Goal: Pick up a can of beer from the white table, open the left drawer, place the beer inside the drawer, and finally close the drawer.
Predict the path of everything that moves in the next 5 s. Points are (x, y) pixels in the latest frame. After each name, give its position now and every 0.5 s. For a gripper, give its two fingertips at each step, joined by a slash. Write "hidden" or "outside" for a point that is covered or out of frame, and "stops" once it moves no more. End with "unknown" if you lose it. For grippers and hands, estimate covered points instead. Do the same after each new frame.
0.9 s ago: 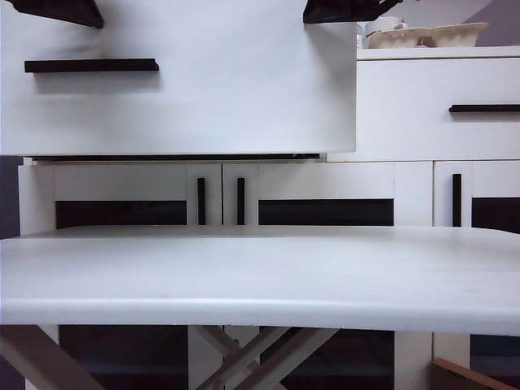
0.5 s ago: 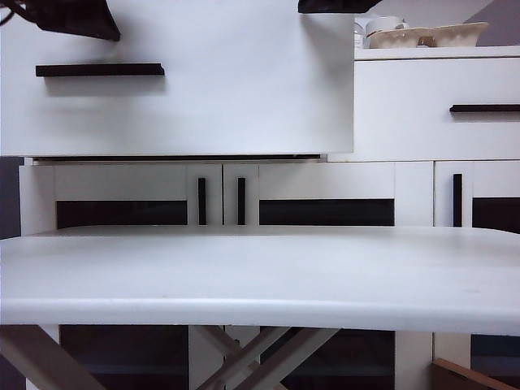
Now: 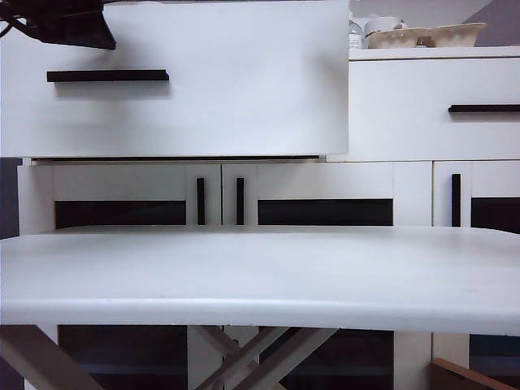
white drawer with black handle: (157, 80) (159, 84) (162, 90) (162, 94) (163, 99) (163, 103) (163, 107) (165, 109) (170, 112) (174, 114) (174, 114)
robot's left gripper: (107, 43)/(108, 43) (125, 45)/(126, 44) (141, 59)/(142, 59) (140, 59)/(141, 59) (132, 52)/(133, 52) (145, 70)/(146, 70) (157, 76)/(158, 76) (167, 85)/(168, 85) (167, 89)/(168, 89) (156, 38)/(157, 37) outside

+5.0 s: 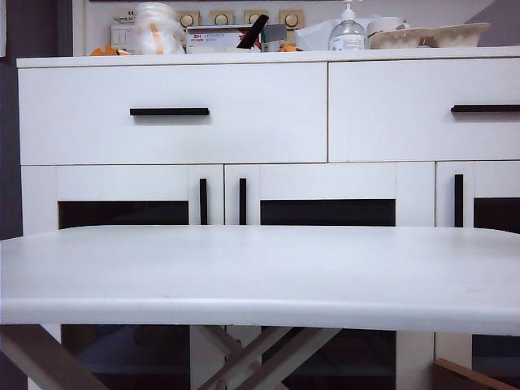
robot's right gripper: outside outside (493, 45)/(494, 45) (493, 44)/(494, 44) (493, 44)/(494, 44) (493, 44)/(494, 44) (493, 44)/(494, 44) outside outside outside outside

